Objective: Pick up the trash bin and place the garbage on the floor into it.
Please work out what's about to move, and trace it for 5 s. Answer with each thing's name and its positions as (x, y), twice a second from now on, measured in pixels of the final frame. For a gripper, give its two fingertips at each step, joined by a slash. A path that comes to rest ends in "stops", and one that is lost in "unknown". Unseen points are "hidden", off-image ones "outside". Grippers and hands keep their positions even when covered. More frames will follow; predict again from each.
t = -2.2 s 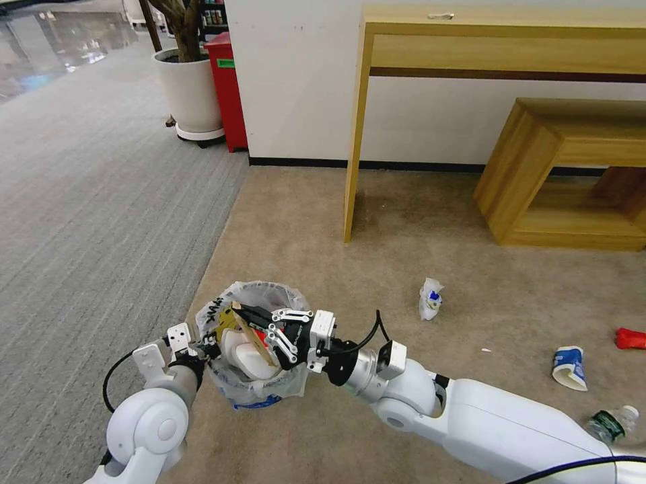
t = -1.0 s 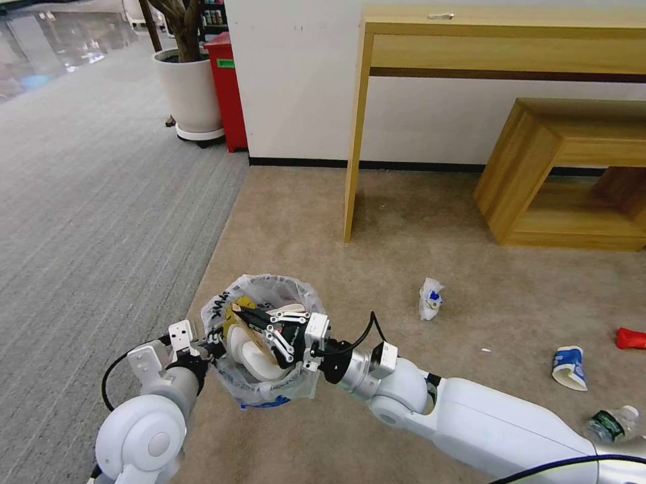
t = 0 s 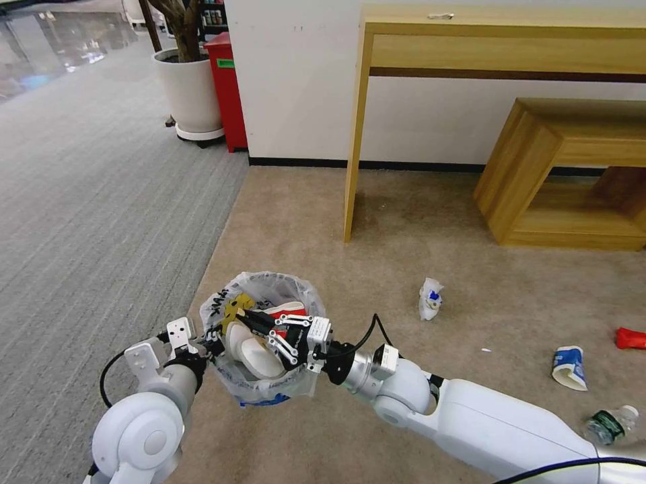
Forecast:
flattened brown paper piece: (259, 340) (262, 370) (264, 373) stops
crumpled white and blue plastic bag: (430, 299) (430, 299) (430, 299) (430, 299) (430, 299) (430, 299) (430, 299) (429, 299) (412, 295) (376, 286) (367, 285)
robot's right gripper: (244, 312)/(241, 318) (254, 298)/(234, 334) (266, 282)/(237, 332) (294, 225)/(258, 264) (379, 179)/(338, 199) (452, 203)/(409, 214) (487, 228)/(443, 236) (509, 243)/(464, 250) (505, 243)/(461, 249) stops

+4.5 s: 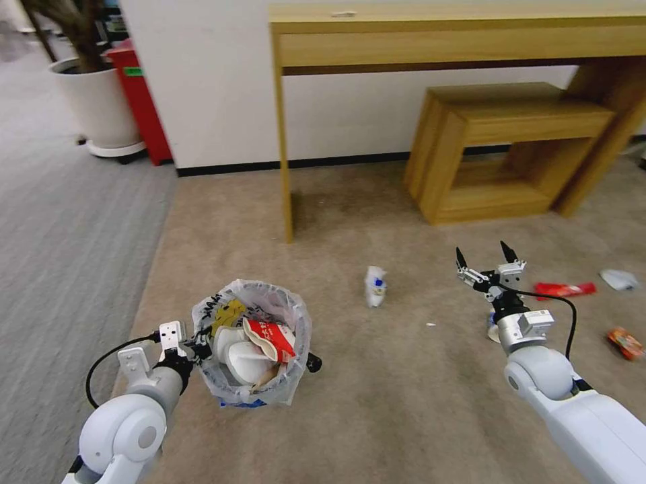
trash bin with plastic liner: (252, 343) (251, 341) (245, 341) (242, 341) (242, 340) (242, 340) (242, 340) (242, 341) (241, 342) stops
crumpled white and blue plastic bag: (376, 286) (367, 285) (363, 285) (365, 295) (365, 311) (367, 323) (369, 337) (371, 347) stops
robot's left gripper: (211, 330)/(211, 330) (208, 329)/(209, 329) (201, 329)/(201, 329) (200, 330)/(200, 330) (201, 329)/(201, 329) (200, 329)/(200, 329) (200, 330)/(200, 330) (200, 330)/(201, 330) (199, 331)/(199, 331) (199, 334)/(199, 334) (198, 337)/(199, 337)
robot's right gripper: (502, 243)/(458, 249) (502, 243)/(457, 250) (500, 245)/(455, 252) (496, 246)/(452, 253) (495, 245)/(451, 252) (494, 246)/(451, 253) (493, 247)/(450, 254) (492, 249)/(449, 256) (482, 246)/(441, 253) (434, 267)/(399, 276) (406, 298)/(375, 311)

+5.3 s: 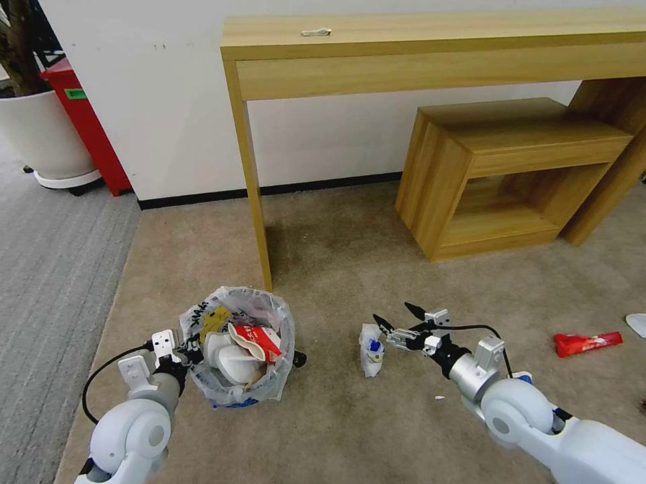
robot's right gripper: (407, 304)/(376, 316) (405, 314)/(372, 322) (387, 337)/(353, 344) (389, 352)/(355, 360) (386, 354)/(353, 362) (389, 346)/(358, 352) (398, 342)/(367, 347) (401, 345)/(372, 350) (403, 343)/(374, 348) (402, 344)/(374, 348) (394, 343)/(368, 348)

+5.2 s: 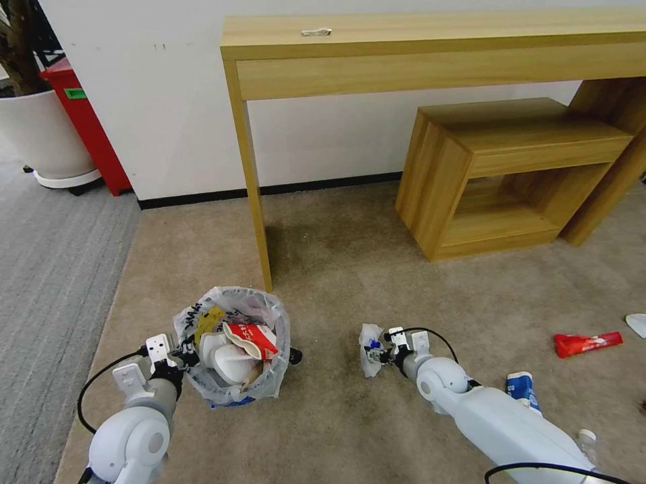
trash bin with plastic liner: (232, 347) (234, 346) (236, 346) (237, 347) (238, 347) (239, 348) (237, 351) (237, 353) (239, 354) (242, 356) (249, 358)
flattened brown paper piece: (251, 376) (253, 376) (254, 376) (255, 377) (256, 378) (257, 379) (255, 382) (255, 383) (257, 384) (260, 385) (266, 389)
crumpled white and blue plastic bag: (371, 350) (371, 350) (371, 350) (369, 351) (368, 351) (370, 352) (370, 346) (370, 322) (353, 298) (329, 290) (290, 307)
robot's left gripper: (193, 338)/(193, 338) (194, 338)/(195, 338) (196, 337)/(196, 337) (197, 338)/(197, 338) (197, 338)/(197, 338) (198, 340)/(199, 340) (197, 342)/(198, 342) (198, 345)/(198, 345) (198, 346)/(199, 346) (203, 346)/(203, 346) (211, 349)/(211, 349)
robot's right gripper: (391, 342)/(366, 347) (390, 343)/(366, 348) (385, 345)/(367, 349) (380, 348)/(363, 352) (373, 348)/(365, 351) (375, 350)/(373, 351) (375, 344)/(375, 344) (377, 319)/(377, 319) (374, 297)/(374, 297) (345, 289)/(345, 289) (308, 303)/(308, 303)

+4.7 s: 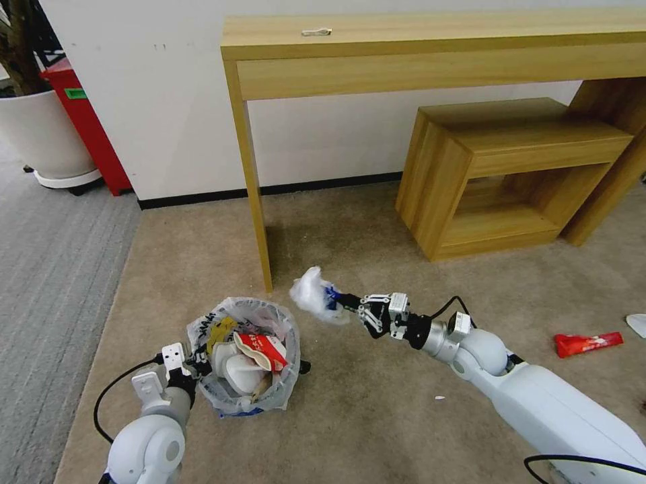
trash bin with plastic liner: (244, 357) (252, 358) (254, 357) (255, 355) (256, 353) (258, 353) (262, 352) (262, 351) (260, 353) (254, 355) (244, 355)
flattened brown paper piece: (261, 386) (270, 390) (271, 389) (272, 387) (273, 387) (276, 388) (276, 390) (276, 390) (276, 389) (269, 389) (259, 387)
crumpled white and blue plastic bag: (318, 296) (271, 314) (238, 329) (222, 343) (220, 352) (222, 354) (228, 353) (229, 354) (230, 348) (233, 341) (236, 337)
robot's left gripper: (206, 347)/(206, 347) (214, 349)/(214, 349) (216, 346)/(216, 346) (217, 344)/(217, 344) (218, 342)/(218, 342) (219, 341)/(219, 341) (223, 338)/(223, 338) (222, 337)/(222, 337) (220, 343)/(220, 343) (216, 345)/(216, 344) (202, 343)/(202, 343)
robot's right gripper: (330, 300)/(330, 300) (292, 310)/(292, 310) (261, 325)/(261, 325) (241, 340)/(241, 341) (241, 347)/(241, 348) (241, 349)/(241, 349) (242, 349)/(240, 357) (252, 334)/(245, 369) (270, 305)/(258, 353) (291, 282)/(277, 326) (339, 243)/(317, 279)

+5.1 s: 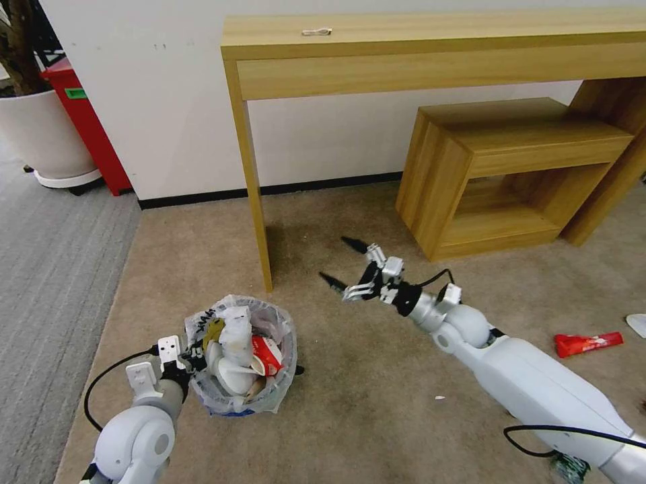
trash bin with plastic liner: (242, 355) (240, 355) (242, 349) (245, 349) (246, 348) (247, 346) (245, 341) (241, 335) stops
flattened brown paper piece: (256, 387) (254, 387) (257, 382) (260, 382) (260, 382) (261, 380) (261, 374) (259, 368) stops
crumpled white and blue plastic bag: (236, 336) (235, 335) (237, 329) (239, 330) (239, 329) (240, 327) (239, 321) (235, 315) stops
robot's left gripper: (201, 343)/(202, 343) (200, 343)/(200, 343) (202, 338)/(203, 338) (205, 338)/(205, 338) (206, 338)/(206, 338) (207, 335)/(207, 335) (206, 332)/(207, 332) (202, 326)/(202, 326) stops
robot's right gripper: (348, 237)/(325, 272) (394, 215)/(364, 238) (448, 220)/(412, 228) (473, 224)/(434, 229) (478, 227)/(440, 233) (487, 228)/(448, 232) (504, 221)/(462, 224) (535, 220)/(488, 221) (539, 228)/(491, 227) (533, 234)/(486, 234) (529, 238)/(482, 238)

